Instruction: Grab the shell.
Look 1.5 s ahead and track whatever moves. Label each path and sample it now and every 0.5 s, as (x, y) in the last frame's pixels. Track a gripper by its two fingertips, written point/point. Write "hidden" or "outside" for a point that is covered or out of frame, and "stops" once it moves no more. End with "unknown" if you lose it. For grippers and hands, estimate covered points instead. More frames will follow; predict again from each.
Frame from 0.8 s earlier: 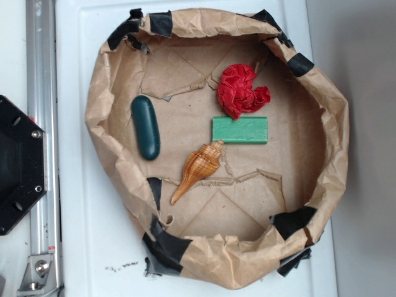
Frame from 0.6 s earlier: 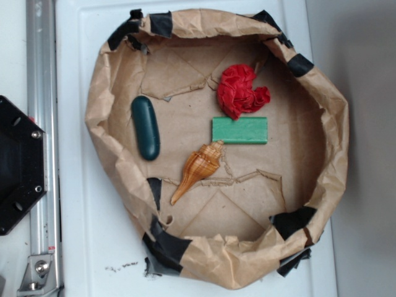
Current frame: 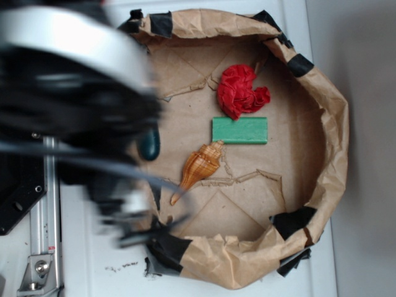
black robot gripper: (77, 127)/(133, 127) (180, 138)/(228, 127) (183, 148)/(221, 145) (186, 158)/(215, 162)

